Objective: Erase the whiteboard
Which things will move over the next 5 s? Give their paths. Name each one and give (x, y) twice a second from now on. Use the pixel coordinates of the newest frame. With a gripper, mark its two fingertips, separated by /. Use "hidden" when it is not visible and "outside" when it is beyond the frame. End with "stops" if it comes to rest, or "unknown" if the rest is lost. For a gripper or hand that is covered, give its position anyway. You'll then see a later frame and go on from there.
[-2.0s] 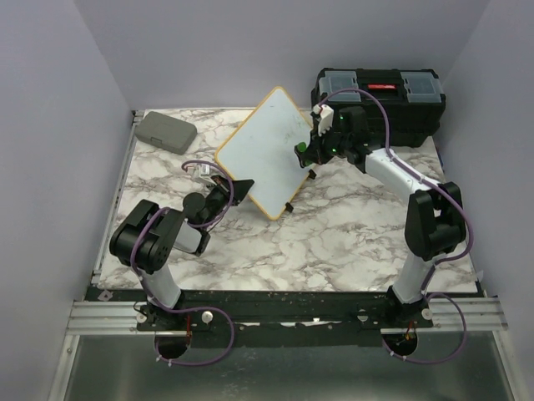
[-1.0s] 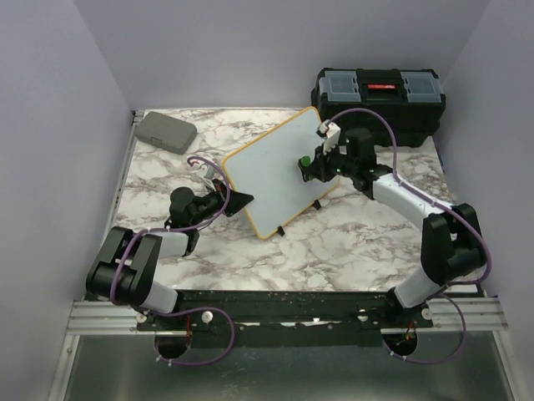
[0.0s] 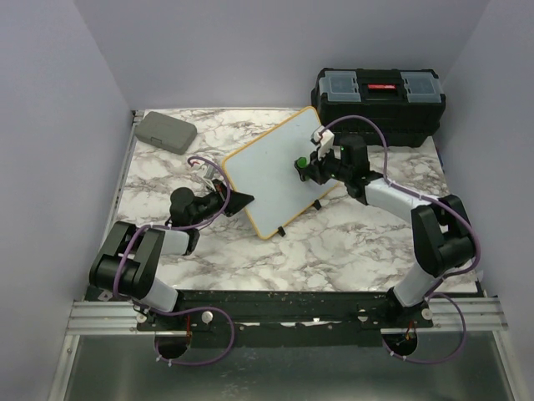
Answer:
black eraser with green knob: (302, 168) (300, 169) (298, 170) (299, 165) (301, 161) (300, 144) (303, 168) (301, 148) (300, 146) (302, 150) (306, 146)
robot's right gripper: (302, 170)/(303, 169) (304, 151)/(304, 150) (298, 171)/(298, 170) (300, 148)/(301, 147) (302, 162)/(303, 161) (300, 151)/(301, 150) (302, 162)/(302, 161) (303, 160)/(303, 159) (301, 143)/(302, 143) (302, 157)/(303, 156) (304, 148)/(305, 148)

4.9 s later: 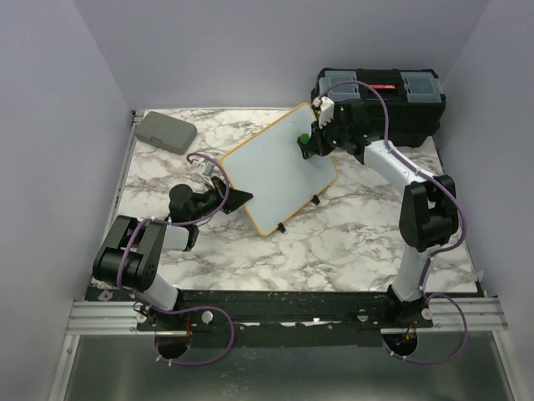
black eraser with green knob: (305, 145) (307, 149) (305, 160) (304, 161) (308, 170) (305, 155) (305, 141) stops
robot's right gripper: (305, 148)/(305, 147) (306, 156)/(307, 155) (305, 162)/(306, 162) (305, 162)/(306, 161) (307, 163)/(308, 162) (305, 161)/(305, 161) (305, 148)/(305, 148) (310, 166)/(310, 165) (305, 141)/(306, 141) (304, 171)/(305, 171) (306, 151)/(306, 151)

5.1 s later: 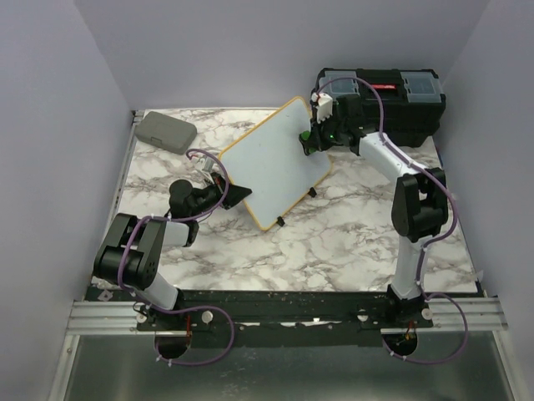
black eraser with green knob: (307, 142) (309, 151) (309, 153) (309, 150) (310, 151) (309, 135) (310, 134) (310, 134) (311, 142) (311, 149) (310, 133)
robot's right gripper: (306, 144)/(307, 144) (308, 155)/(308, 154) (311, 160)/(311, 159) (307, 146)/(307, 145) (309, 163)/(310, 162) (306, 133)/(306, 133) (310, 158)/(311, 157) (309, 139)/(310, 139) (311, 150)/(311, 149) (309, 151)/(310, 150) (308, 133)/(309, 132)

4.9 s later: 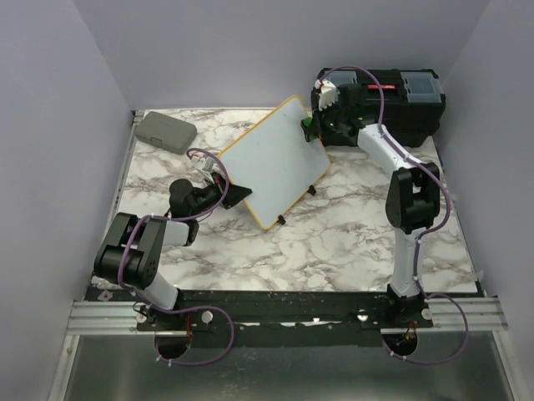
black eraser with green knob: (309, 129) (314, 153) (310, 145) (312, 129) (317, 149) (312, 150) (314, 131) (319, 145) (311, 130) (308, 133) (310, 145)
robot's right gripper: (307, 131)/(308, 131) (312, 156)/(313, 155) (309, 146)/(310, 146) (312, 130)/(313, 130) (315, 155)/(316, 155) (310, 149)/(310, 149) (314, 134)/(314, 134) (320, 150)/(321, 149) (308, 133)/(309, 132) (305, 135)/(306, 135) (311, 161)/(312, 161)

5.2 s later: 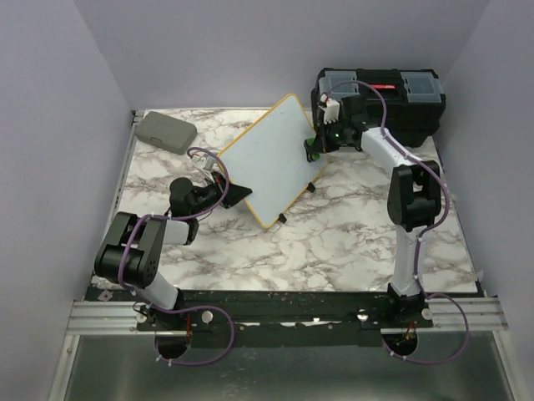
yellow-framed whiteboard: (274, 161) (275, 162) (275, 162) (275, 162) (275, 162) (275, 162) (277, 163) (283, 168) stops
black eraser with green knob: (311, 150) (316, 143) (322, 150) (319, 137) (319, 146) (317, 163) (290, 161) (264, 194) (275, 179) (285, 165) (294, 141)
robot's right gripper: (310, 151)/(310, 151) (308, 133)/(309, 133) (322, 157)/(323, 157) (314, 131)/(315, 131) (319, 161)/(320, 161) (319, 163)/(320, 163) (285, 164)/(285, 163) (271, 188)/(271, 188) (319, 142)/(319, 142) (285, 167)/(285, 167) (283, 129)/(283, 129)

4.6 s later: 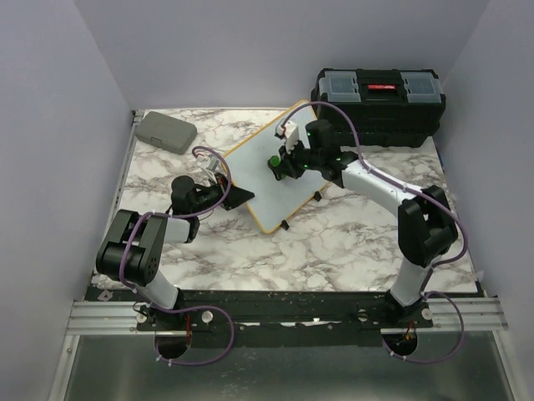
black eraser with green knob: (275, 167) (297, 137) (299, 128) (269, 147) (293, 138) (285, 192) hidden hidden (299, 160) (294, 126) (283, 136)
robot's right gripper: (277, 169)/(277, 168) (292, 123)/(292, 122) (303, 130)/(304, 130) (257, 156)/(258, 155) (307, 127)/(307, 126) (276, 198)/(277, 197) (280, 161)/(281, 160) (301, 172)/(302, 171) (301, 147)/(302, 146) (300, 127)/(301, 126) (283, 131)/(283, 130)

